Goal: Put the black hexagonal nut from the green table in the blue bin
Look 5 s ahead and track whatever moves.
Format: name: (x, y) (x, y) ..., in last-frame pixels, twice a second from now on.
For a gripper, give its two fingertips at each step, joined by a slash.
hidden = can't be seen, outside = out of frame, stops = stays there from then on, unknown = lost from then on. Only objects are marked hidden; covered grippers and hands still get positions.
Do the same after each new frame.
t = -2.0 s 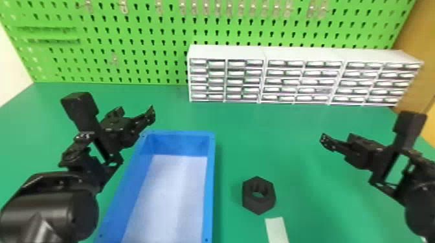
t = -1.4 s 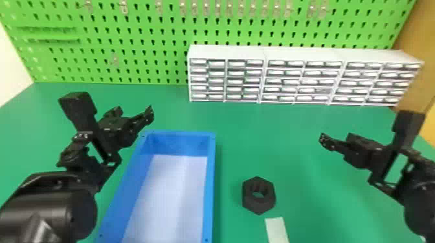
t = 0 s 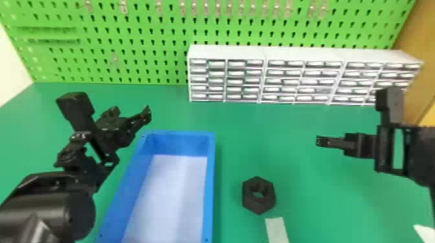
robot's right gripper: (315, 140)/(343, 141) (302, 147)/(333, 146) (289, 147)/(321, 139) (282, 150)/(314, 140) (282, 158)/(314, 151) (276, 167)/(308, 160) (278, 177)/(310, 170) (280, 183)/(313, 175) (279, 187)/(312, 180) (272, 194)/(303, 186) (269, 192)/(300, 184)

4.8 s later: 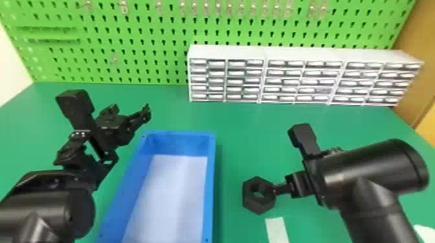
black hexagonal nut: (259, 195) (259, 195) (259, 195) (259, 195) (259, 195) (260, 197) (260, 200) (262, 200) (266, 196) (268, 193) (269, 189)
robot's right gripper: (269, 191)/(300, 183) (266, 191)/(296, 183) (263, 186)/(293, 178) (261, 189)/(290, 180) (261, 191)/(290, 182) (261, 194)/(289, 184) (263, 198)/(291, 188) (263, 198)/(290, 188) (268, 196)/(279, 192) stops

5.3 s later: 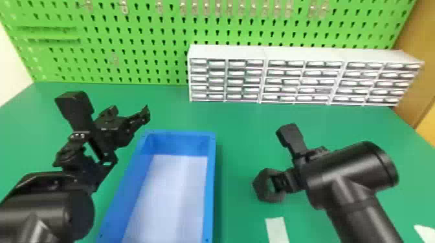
black hexagonal nut: (270, 185) (259, 163) (248, 141) (227, 136) (203, 142) (191, 148) (182, 165) (181, 154) (179, 156) stops
robot's right gripper: (274, 183)/(279, 181) (275, 161)/(280, 159) (257, 133)/(261, 130) (226, 128)/(231, 125) (200, 138)/(205, 135) (188, 143)/(193, 140) (184, 147)/(197, 138) (183, 150)/(202, 137) (184, 150)/(203, 137) (196, 144)/(215, 132) (231, 130)/(252, 120)

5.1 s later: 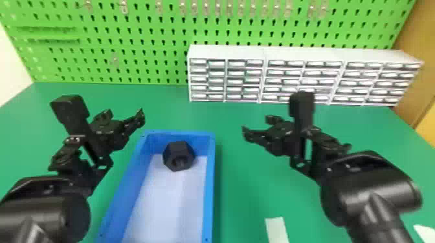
robot's left gripper: (114, 110)/(143, 110) (110, 112)/(139, 112) (108, 114)/(137, 113) (99, 115)/(128, 112) (94, 116)/(123, 112) (93, 119)/(121, 114) (94, 120)/(123, 115) (93, 120)/(122, 115) (93, 120)/(122, 116) (93, 124)/(122, 120) (96, 124)/(124, 120)
robot's right gripper: (241, 127)/(262, 118) (287, 116)/(311, 110) (343, 122)/(370, 123) (350, 131)/(375, 133) (362, 140)/(386, 145) (360, 142)/(384, 147) (359, 141)/(382, 146) (361, 141)/(385, 146) (365, 146)/(390, 151) (363, 147)/(390, 151) (360, 148)/(386, 152)

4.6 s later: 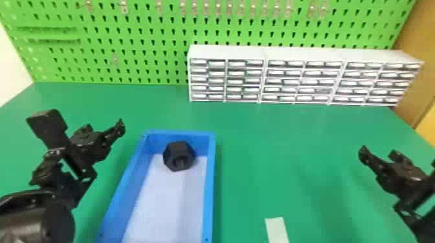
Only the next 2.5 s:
robot's left gripper: (94, 124)/(122, 120) (96, 124)/(125, 119) (98, 123)/(126, 119) (100, 123)/(128, 119) stops
robot's right gripper: (362, 146)/(388, 150) (360, 148)/(386, 153) (359, 149)/(385, 153) (357, 145)/(383, 150) (335, 136)/(358, 139) (324, 132)/(346, 134)

